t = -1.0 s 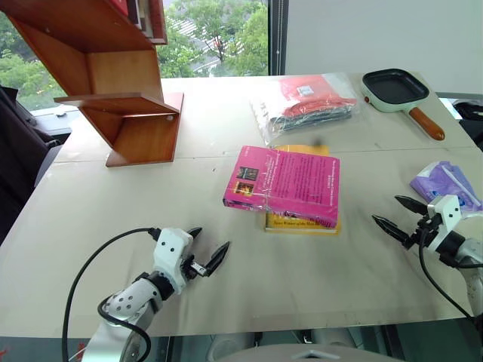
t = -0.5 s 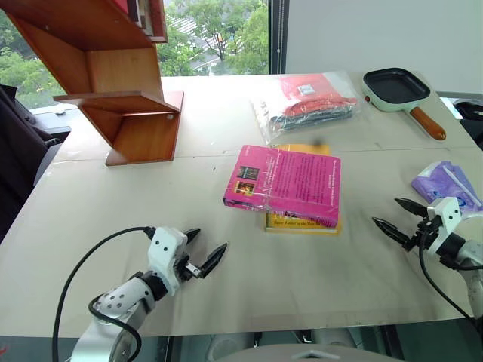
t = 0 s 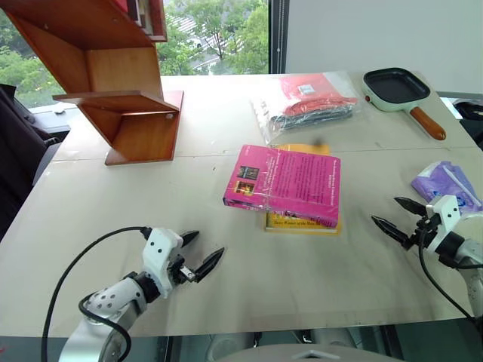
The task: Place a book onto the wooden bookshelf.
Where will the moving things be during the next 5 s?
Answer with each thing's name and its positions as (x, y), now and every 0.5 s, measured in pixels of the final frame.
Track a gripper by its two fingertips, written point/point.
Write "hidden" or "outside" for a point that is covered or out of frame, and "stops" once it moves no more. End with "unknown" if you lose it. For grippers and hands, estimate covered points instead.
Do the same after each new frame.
pink book: (284, 183) (284, 183) (284, 183) (284, 183) (274, 184) (271, 187) (270, 188) (272, 187) (278, 184) (285, 181) (251, 77)
left gripper: (199, 232)/(225, 247) (205, 225)/(226, 249) (190, 210)/(210, 242) (192, 191)/(212, 225) (193, 193)/(211, 226) (195, 196)/(214, 227) (215, 203)/(226, 224) (246, 198)/(240, 215) (255, 187)/(250, 205) (265, 176)/(259, 195) (227, 74)/(233, 96)
right gripper: (394, 198)/(371, 216) (387, 179)/(384, 183) (340, 138)/(338, 142) (331, 149)/(330, 152) (332, 164)/(331, 169) (332, 173)/(331, 177) (357, 176)/(353, 189) (386, 181)/(374, 212) (394, 186)/(380, 219) (402, 191)/(386, 227) (390, 153)/(377, 184)

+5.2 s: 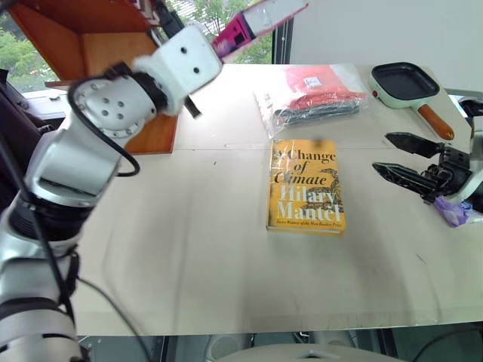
pink book: (235, 29) (187, 32) (161, 45) (135, 61) (111, 70) (106, 73) (111, 75) (115, 74) (114, 74) (106, 75) (99, 75)
left gripper: (210, 27)/(220, 50) (173, 28)/(178, 52) (154, 40)/(157, 64) (130, 55)/(134, 78) (108, 62)/(111, 86) (88, 61)/(92, 94) (51, 50)/(68, 87) (113, 57)/(142, 74) (210, 83)/(234, 83) (195, 85)/(217, 81) (180, 87)/(199, 79)
right gripper: (385, 135)/(372, 164) (386, 102)/(377, 129) (385, 84)/(377, 111) (378, 84)/(371, 110) (372, 87)/(361, 113) (370, 92)/(356, 116) (367, 96)/(353, 119) (366, 101)/(352, 124) (368, 101)/(353, 125) (364, 104)/(353, 130) (360, 107)/(352, 136)

